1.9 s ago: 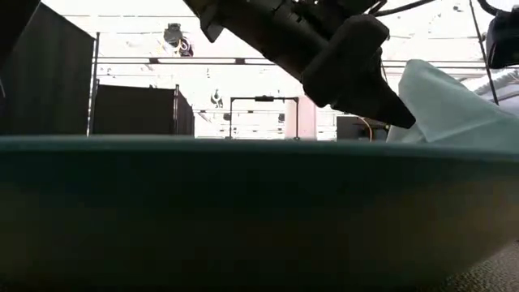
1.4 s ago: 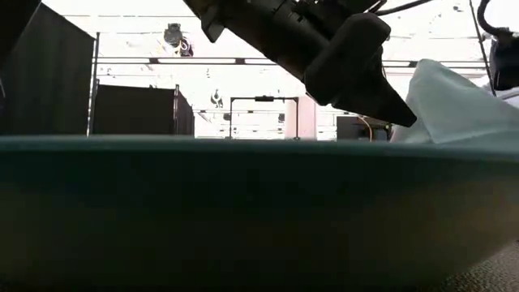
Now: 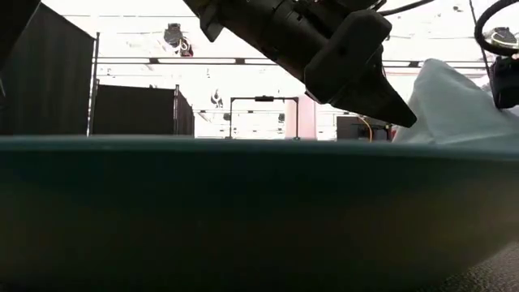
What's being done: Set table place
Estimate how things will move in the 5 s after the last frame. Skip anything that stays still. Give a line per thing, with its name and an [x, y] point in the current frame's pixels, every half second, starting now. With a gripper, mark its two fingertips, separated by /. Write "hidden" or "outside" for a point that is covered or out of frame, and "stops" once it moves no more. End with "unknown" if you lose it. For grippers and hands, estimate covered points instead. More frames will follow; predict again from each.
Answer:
light blue cloth napkin: [468, 124] [474, 121] [480, 117] [487, 112] [489, 103] [486, 88] [477, 84] [466, 80] [454, 80] [447, 82] [444, 84]
left gripper: [413, 124]/[415, 119] [434, 93]/[437, 88] [456, 62]/[459, 57] [495, 3]/[498, 0] [504, 0]/[508, 0] [487, 0]/[483, 0] [476, 0]/[465, 0] [468, 0]/[449, 0] [464, 0]/[440, 3] [465, 1]/[438, 10] [466, 3]/[438, 15]

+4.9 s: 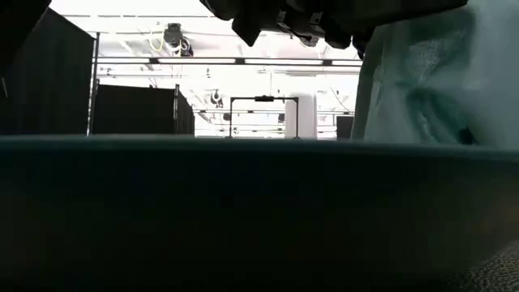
light blue cloth napkin: [446, 83] [439, 86] [438, 86] [443, 88] [445, 91] [447, 94] [450, 98] [453, 99] [454, 100] [449, 101] [439, 101]
left gripper: [466, 2]/[438, 15] [467, 6]/[438, 18] [457, 23]/[431, 33] [418, 87]/[398, 89] [397, 114]/[380, 115] [375, 136]/[363, 134] [352, 149]/[345, 146] [337, 157]/[336, 151] [315, 166]/[318, 161] [305, 153]/[309, 149] [309, 122]/[314, 118]

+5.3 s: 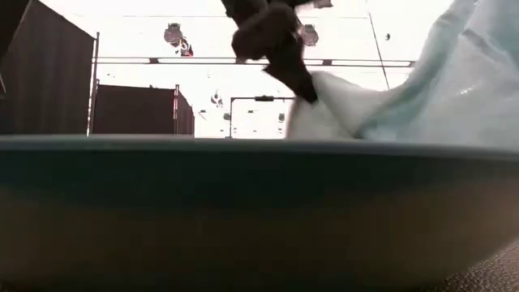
light blue cloth napkin: [434, 101] [361, 88] [295, 75] [274, 74] [286, 71] [293, 71] [284, 70] [274, 70] [294, 77] [287, 88] [275, 90]
left gripper: [312, 103]/[316, 100] [267, 3]/[271, 2] outside outside outside outside outside outside outside [226, 17]/[230, 15] [219, 12]/[222, 10]
right gripper: outside outside outside outside outside outside outside outside outside [339, 18]/[337, 15] [355, 19]/[352, 16]

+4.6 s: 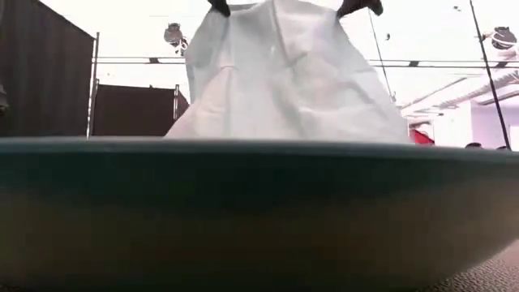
light blue cloth napkin: [284, 91] [273, 89] [261, 88] [273, 80] [293, 78] [296, 77] [294, 83] [291, 92] [289, 101] [277, 120] [296, 104]
left gripper: [226, 17]/[230, 15] [217, 11]/[220, 9] [207, 5]/[211, 4] outside outside outside outside outside [192, 24]/[197, 21] [188, 58]/[193, 56] [217, 17]/[221, 15]
right gripper: [339, 18]/[337, 15] [359, 19]/[356, 16] [379, 21]/[376, 17] [412, 22]/[408, 19] outside outside outside [469, 26]/[464, 23] [439, 46]/[434, 44] [428, 84]/[424, 83] [411, 51]/[408, 49]

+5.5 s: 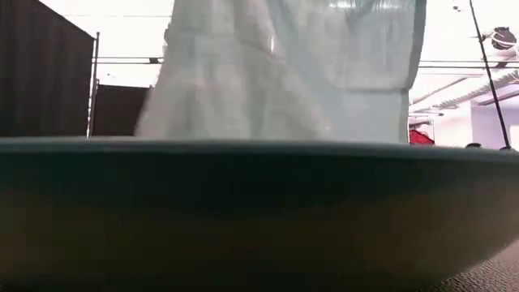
light blue cloth napkin: [286, 78] [250, 73] [255, 83] [248, 100] [252, 125] [262, 132] [270, 131] [271, 139] [277, 145] [280, 143] [284, 143]
left gripper: outside outside outside [197, 7]/[201, 6] [198, 61]/[202, 60] [206, 78]/[210, 77] [204, 80]/[208, 78] [199, 85]/[204, 83] [183, 105]/[188, 103] [169, 102]/[174, 101] [177, 97]/[182, 96]
right gripper: outside outside outside [349, 69]/[346, 66] [348, 85]/[344, 83] [359, 87]/[356, 84] [374, 89]/[371, 86] [397, 109]/[393, 107] [424, 109]/[419, 108] [445, 105]/[440, 103] [457, 101]/[451, 100]

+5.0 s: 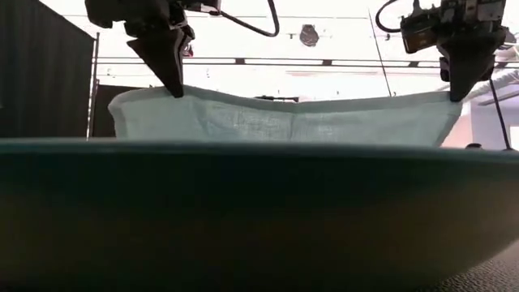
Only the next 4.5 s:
teal plate: [250, 216] [250, 216] [250, 216] [250, 216] [250, 216] [250, 216] [250, 216] [253, 212] [256, 209] [257, 207]
left gripper: [177, 97]/[182, 96] [175, 98]/[181, 97] [173, 98]/[181, 97] [208, 109]/[212, 108] [219, 119]/[223, 117] [230, 129]/[234, 127] [191, 174]/[200, 170] [192, 181]/[201, 178] [192, 187]/[201, 183] [191, 186]/[200, 182]
right gripper: [457, 101]/[451, 100] [467, 98]/[461, 97] [465, 101]/[457, 100] [470, 104]/[462, 102] [485, 144]/[474, 142] [501, 185]/[487, 182] [499, 203]/[478, 199] [467, 201]/[454, 198] [440, 199]/[432, 197] [420, 196]/[413, 194]

